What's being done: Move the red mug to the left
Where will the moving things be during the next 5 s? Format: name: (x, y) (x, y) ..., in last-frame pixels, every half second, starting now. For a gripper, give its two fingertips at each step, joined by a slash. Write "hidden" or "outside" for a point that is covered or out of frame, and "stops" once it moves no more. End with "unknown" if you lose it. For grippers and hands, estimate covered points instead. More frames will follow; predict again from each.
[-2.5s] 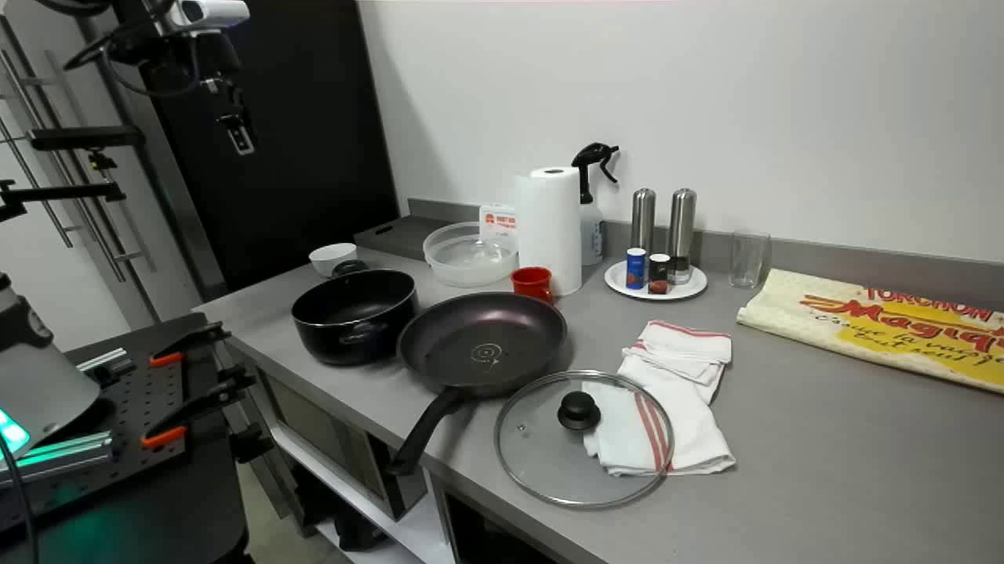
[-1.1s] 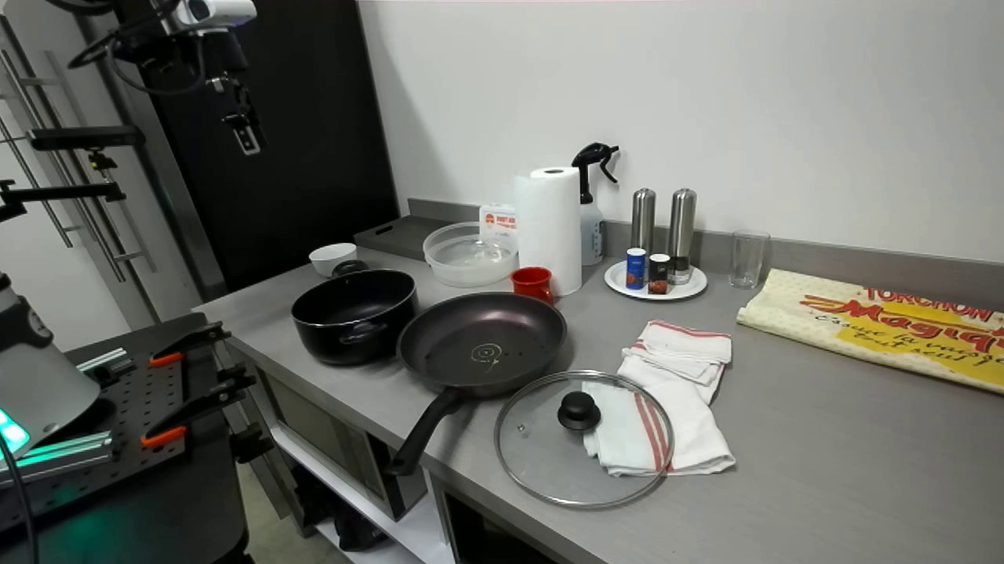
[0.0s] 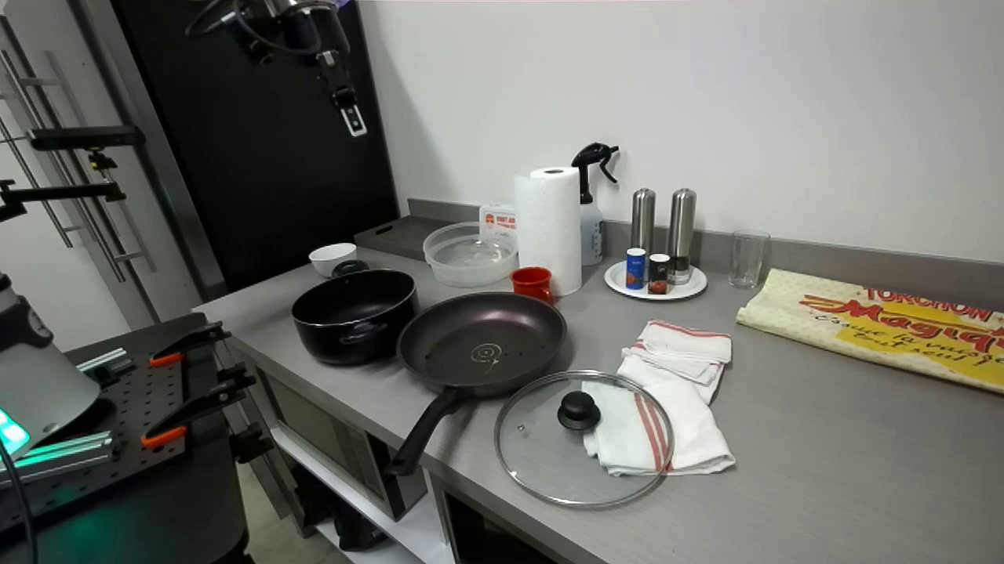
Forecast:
gripper: (363, 134)/(362, 141) (448, 141)/(422, 152) (512, 170)/(469, 181) (525, 187)/(479, 196) (525, 191)/(480, 200) (526, 232)/(481, 236) (535, 254)/(492, 257) (534, 266)/(494, 270) (531, 269)/(493, 275) (536, 277)/(499, 284) (530, 289)/(506, 293)

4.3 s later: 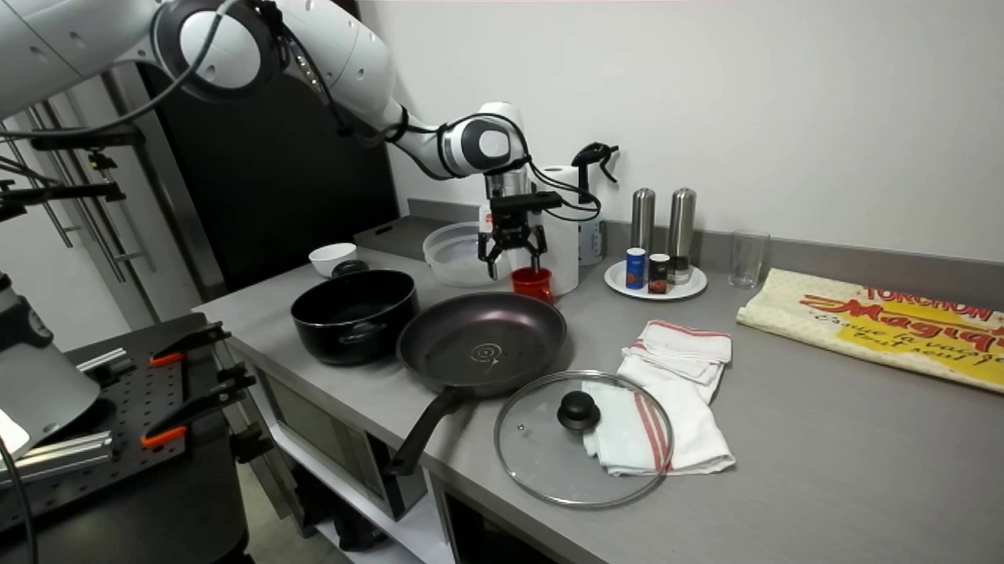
red mug: (533, 287) (533, 287) (532, 288) (542, 288) (549, 287) (554, 274) (548, 268) (525, 269) (495, 261) (462, 249) (445, 240)
gripper: (535, 273)/(498, 280) (534, 286)/(502, 291) (523, 291)/(514, 293) (525, 287)/(522, 288) (537, 281)/(533, 282) (547, 267)/(544, 268) (533, 263)/(529, 264) (511, 264)/(507, 265) (480, 255)/(476, 255) (449, 240)/(446, 240) (433, 227)/(430, 226)

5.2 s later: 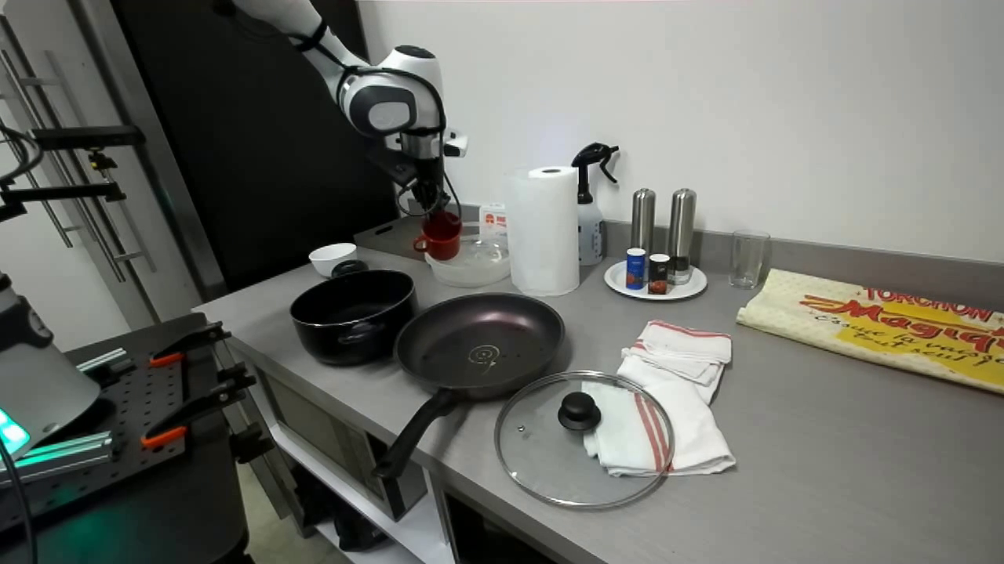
red mug: (441, 237) (443, 239) (452, 250) (462, 262) (463, 273) (452, 281) (444, 287) stops
gripper: (433, 223)/(431, 222) (439, 226)/(438, 224) (446, 223)/(446, 221) (466, 239)/(466, 237) (467, 259)/(468, 257) (459, 268)/(461, 267) (450, 275)/(452, 274) (447, 282)/(452, 276) (444, 284)/(458, 270) (443, 268)/(458, 252) (438, 240)/(449, 221)

